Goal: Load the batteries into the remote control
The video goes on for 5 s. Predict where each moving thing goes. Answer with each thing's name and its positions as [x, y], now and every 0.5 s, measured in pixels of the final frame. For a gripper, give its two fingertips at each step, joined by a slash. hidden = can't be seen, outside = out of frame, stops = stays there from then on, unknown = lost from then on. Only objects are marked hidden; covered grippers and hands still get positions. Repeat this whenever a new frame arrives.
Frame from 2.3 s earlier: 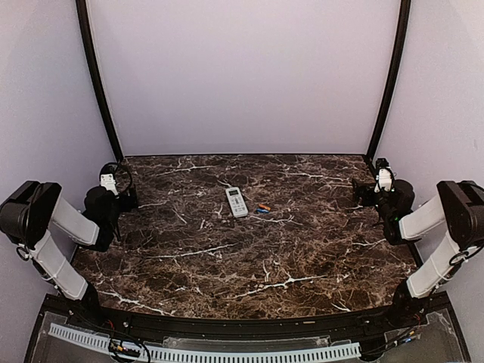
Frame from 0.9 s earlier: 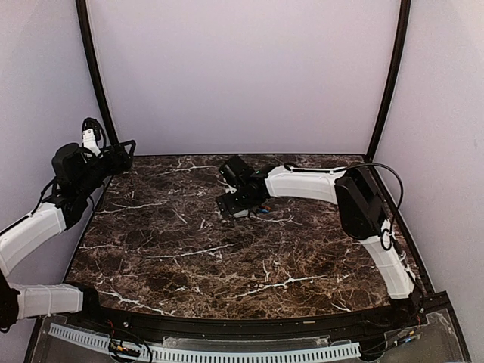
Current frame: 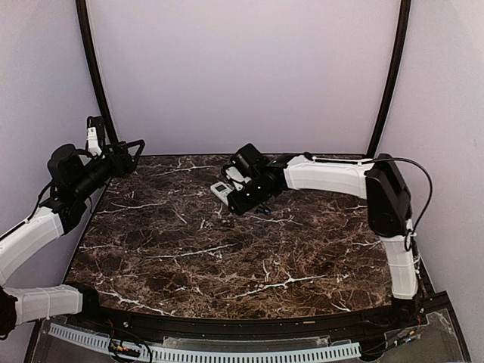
white remote control: [229, 197] [225, 161] [230, 180] [221, 199] [215, 205] [213, 193] [215, 185] [212, 177] [212, 177] [213, 168] [212, 170]
white battery cover: hidden hidden hidden hidden hidden hidden [228, 178] [224, 167] [225, 165] [222, 157] [219, 158]
robot's left gripper: [127, 144]/[144, 143] [157, 139]/[168, 173] [192, 170]/[194, 200] [199, 177]/[198, 203] [205, 198]/[204, 207] [203, 197]/[204, 206] [201, 191]/[203, 199] [198, 184]/[198, 190] [199, 185]/[200, 192] [196, 172]/[203, 197] [199, 164]/[220, 204]
robot's right gripper: [231, 209]/[242, 202] [232, 164]/[238, 152] [246, 200]/[252, 188] [236, 218]/[239, 205] [231, 220]/[234, 206] [241, 216]/[249, 182] [241, 195]/[246, 157] [218, 190]/[216, 169] [214, 181]/[213, 173] [213, 175]/[214, 169] [212, 166]/[215, 164]

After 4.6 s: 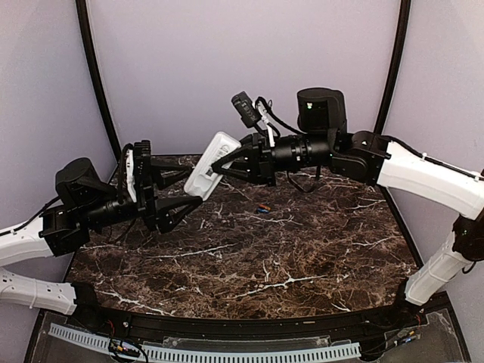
white remote control: [213, 166] [212, 171] [226, 179] [229, 181] [229, 181] [221, 181] [221, 190] stops
white battery cover: [221, 155] [219, 159] [234, 167] [237, 169] [237, 169] [228, 169] [227, 178] stops
robot's left gripper: [192, 170]/[201, 200] [195, 160]/[217, 201] [203, 183]/[210, 213] [225, 195]/[230, 216] [228, 196]/[229, 203] [216, 192]/[219, 195] [221, 207]/[226, 209] stops
robot's right gripper: [213, 168]/[214, 163] [212, 171]/[214, 168] [228, 183]/[227, 175] [231, 184]/[229, 176] [229, 185]/[227, 177] [237, 210]/[242, 168] [218, 207]/[227, 167] [219, 204]/[228, 167] [221, 204]/[230, 170] [223, 205]/[232, 170] [222, 204]/[228, 171]

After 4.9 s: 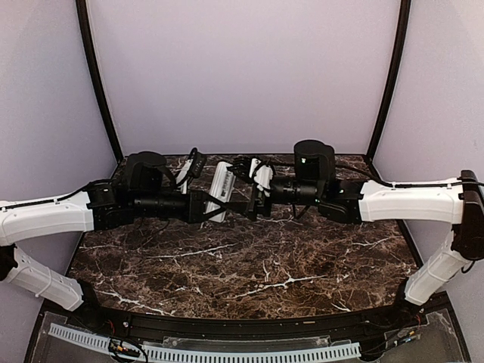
white remote control: [220, 192] [218, 197] [210, 197] [199, 195] [201, 189] [206, 200] [214, 212] [216, 223] [216, 218] stops
white battery cover: [227, 181] [225, 184] [222, 191] [256, 235] [268, 241] [268, 241] [268, 241] [268, 241] hidden hidden [268, 241]
robot's left gripper: [222, 207]/[225, 208] [217, 209]/[221, 210] [208, 209]/[213, 211] [197, 208]/[202, 209] [198, 202]/[203, 204] [202, 209]/[204, 213] [209, 225]/[211, 229] [211, 236]/[213, 239] [210, 235]/[212, 239] [212, 229]/[214, 232] [212, 231]/[214, 234]
robot's right gripper: [222, 204]/[229, 171] [223, 205]/[227, 177] [225, 211]/[229, 184] [232, 215]/[239, 190] [236, 208]/[243, 180] [235, 199]/[239, 166] [229, 232]/[222, 184] [232, 219]/[215, 186] [231, 237]/[212, 203] [240, 245]/[221, 207] [228, 231]/[210, 201]

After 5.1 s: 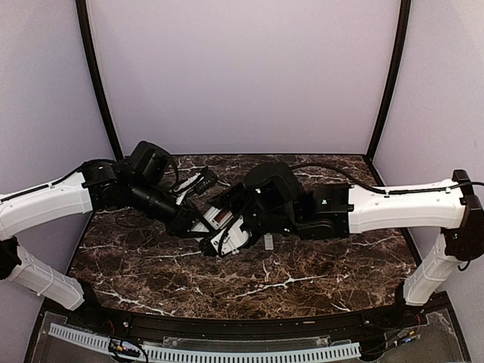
white remote control: [216, 217] [217, 220] [221, 241] [226, 263] [231, 284] stops
robot's left gripper: [212, 231]/[214, 234] [213, 232]/[215, 236] [210, 224]/[218, 236] [183, 201]/[199, 215] [168, 195]/[187, 206] [168, 195]/[186, 206] [165, 194]/[184, 205] [162, 198]/[180, 208] stops
robot's right gripper: [226, 227]/[210, 200] [226, 220]/[214, 205] [234, 229]/[225, 213] [241, 271]/[238, 253] [236, 292]/[236, 276] [235, 298]/[236, 274] [237, 195]/[246, 186] [261, 199]/[267, 195] [260, 200]/[266, 196] [262, 204]/[267, 200] [269, 205]/[273, 202]

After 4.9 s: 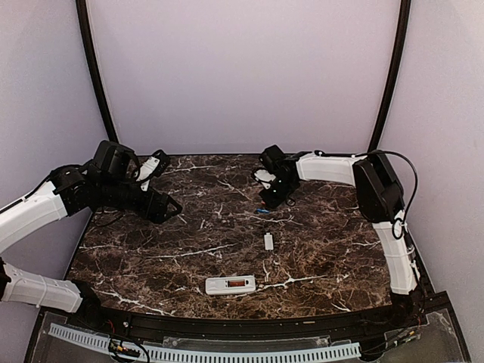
robot's right gripper: [268, 204]/[273, 201] [267, 205]/[270, 202] [268, 203]/[269, 203] [271, 200]/[272, 199] [236, 272]/[236, 271] [234, 281]/[234, 279] [234, 283]/[233, 277] [236, 285]/[235, 275] [233, 283]/[232, 275] [232, 282]/[230, 271] [245, 214]/[253, 203]

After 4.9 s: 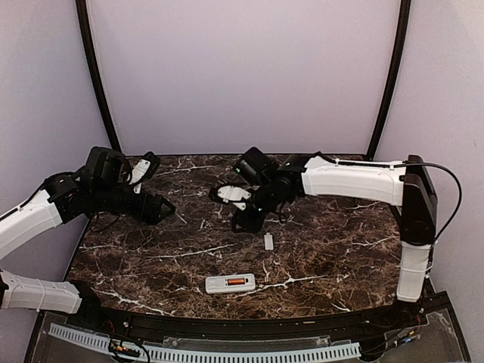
blue battery: hidden hidden hidden hidden hidden hidden [221, 150] [193, 148] [188, 142] hidden [183, 138]
robot's left gripper: [155, 200]/[174, 210] [154, 200]/[174, 209] [154, 201]/[174, 210] [155, 201]/[174, 211] [155, 201]/[174, 211] [154, 199]/[173, 207] [161, 163]/[173, 167] [197, 153]/[201, 160] [198, 148]/[199, 151] [197, 145]/[198, 149] [195, 145]/[196, 147]
robot's right gripper: [235, 230]/[239, 221] [252, 212]/[262, 200] [261, 215]/[267, 207] [260, 214]/[262, 210] [258, 212]/[259, 211] [257, 196]/[258, 196] [208, 143]/[210, 142] [183, 138]/[185, 137] [182, 134]/[183, 132] stops

